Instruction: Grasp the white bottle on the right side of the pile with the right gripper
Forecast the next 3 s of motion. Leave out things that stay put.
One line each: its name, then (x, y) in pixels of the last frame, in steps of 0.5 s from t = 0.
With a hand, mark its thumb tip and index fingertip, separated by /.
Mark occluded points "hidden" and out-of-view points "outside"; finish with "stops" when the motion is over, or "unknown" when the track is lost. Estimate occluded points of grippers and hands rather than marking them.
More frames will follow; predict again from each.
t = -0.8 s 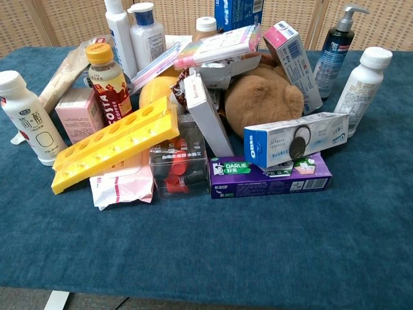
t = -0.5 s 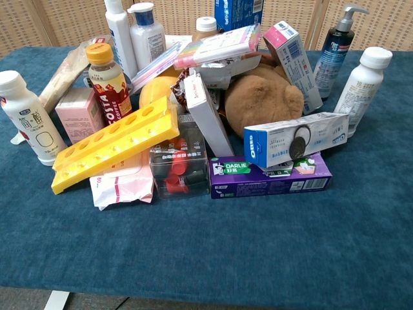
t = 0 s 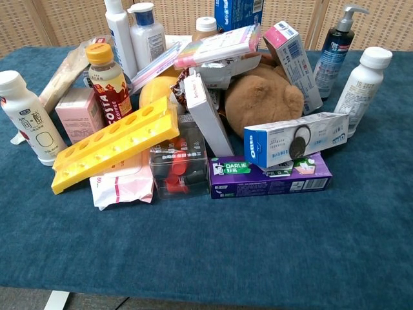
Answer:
white bottle with printed label: (360, 92) (360, 92) (364, 96) (370, 97) (379, 70) (380, 21) (379, 0)
five-fingered robot hand: outside (379, 107)/(397, 48) (358, 103)/(371, 65) (342, 97)/(354, 77) (352, 61)/(368, 48) (357, 19)/(374, 6) outside

